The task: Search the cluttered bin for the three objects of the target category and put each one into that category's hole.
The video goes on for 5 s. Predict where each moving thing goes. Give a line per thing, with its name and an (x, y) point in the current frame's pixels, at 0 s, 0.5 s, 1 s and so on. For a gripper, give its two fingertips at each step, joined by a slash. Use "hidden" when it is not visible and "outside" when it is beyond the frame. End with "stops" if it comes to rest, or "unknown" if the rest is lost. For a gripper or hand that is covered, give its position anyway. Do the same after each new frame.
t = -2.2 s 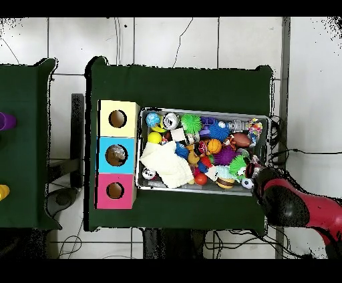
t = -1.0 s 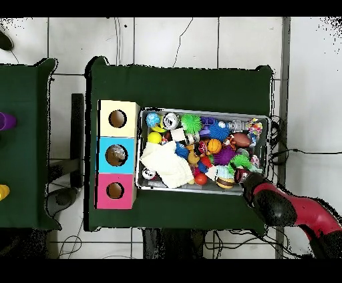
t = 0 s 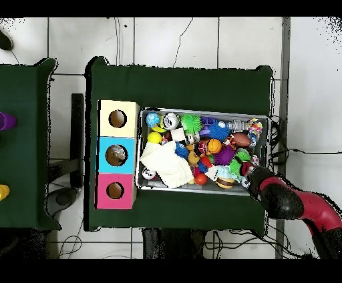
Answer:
gripper: (239, 158)/(247, 160) (238, 158)/(246, 159) (238, 154)/(246, 156) (242, 151)/(250, 152) (241, 144)/(249, 145) (230, 127)/(239, 128) (222, 120)/(231, 120) (234, 120)/(243, 121) (249, 125)/(258, 126) (251, 128)/(261, 130) (249, 131)/(258, 133)

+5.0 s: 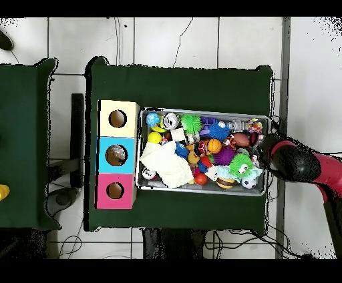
gripper: (249, 131)/(258, 133) (245, 133)/(254, 134) (242, 132)/(250, 134) (245, 137)/(253, 139) (249, 144)/(257, 146) (250, 151)/(258, 153) (248, 147)/(256, 149) (248, 146)/(256, 148) (248, 146)/(256, 148) (252, 145)/(252, 145) (252, 145)/(252, 145)

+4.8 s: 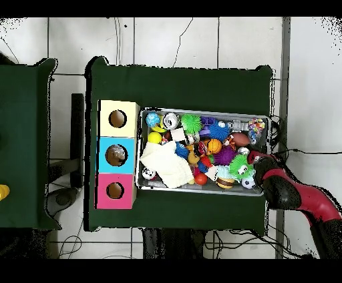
crumpled clear plastic bottle: (253, 138) (249, 140) (246, 142) (241, 147) (230, 155) (220, 162) (217, 165) (212, 167) (205, 169) (195, 168) (186, 167)
brown toy football: (240, 140) (237, 140) (233, 141) (231, 143) (237, 141) stops
multicoloured crumpled wrapper: (256, 127) (256, 126) (255, 126) (256, 131) (256, 134) stops
gripper: (252, 145)/(252, 145) (250, 147)/(251, 147) (243, 151)/(243, 151) (240, 156)/(240, 156) (229, 163)/(230, 163) (221, 171)/(221, 171) (216, 175)/(217, 175) (213, 177)/(213, 177) (206, 180)/(206, 180) (195, 177)/(195, 177) (183, 175)/(184, 176)

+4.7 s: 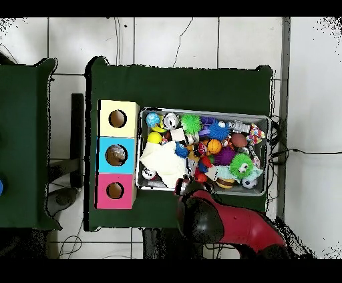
crumpled clear plastic bottle: (191, 168) (182, 166) (172, 164) (162, 165) (152, 167) (144, 171) (140, 171) (139, 171) (132, 166) (126, 160) (126, 158)
gripper: (190, 176)/(190, 176) (180, 174)/(180, 174) (171, 173)/(172, 173) (161, 174)/(162, 174) (149, 177)/(150, 177) (137, 181)/(138, 181) (138, 183)/(138, 183) (136, 181)/(137, 181) (129, 175)/(130, 175) (125, 169)/(126, 169) (127, 166)/(127, 166)

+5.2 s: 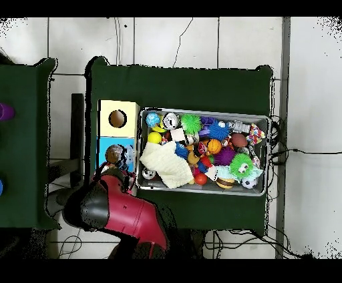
crumpled clear plastic bottle: (126, 157) (122, 153) (120, 152) (121, 152) (120, 153) (119, 155) (118, 154) (118, 153) (119, 153) (119, 149) (117, 148)
gripper: (126, 163)/(126, 164) (119, 160)/(119, 160) (117, 159)/(117, 159) (119, 160)/(119, 161) (118, 161)/(119, 162) (118, 162)/(118, 163) (113, 153)/(123, 158) (116, 152)/(125, 157) (116, 152)/(125, 157) (114, 150)/(124, 156) (110, 145)/(120, 151)

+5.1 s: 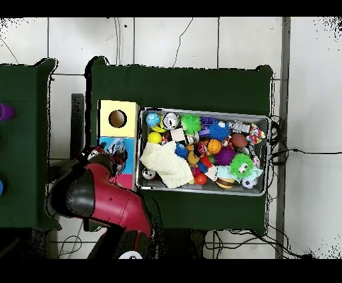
gripper: (110, 144)/(120, 150) (113, 142)/(124, 149) (111, 144)/(121, 150) (111, 145)/(121, 151) (123, 143)/(134, 150) (139, 141)/(149, 148) (148, 145)/(158, 151) (151, 153)/(161, 159) (150, 158)/(160, 163) (149, 161)/(159, 166) (151, 164)/(160, 169)

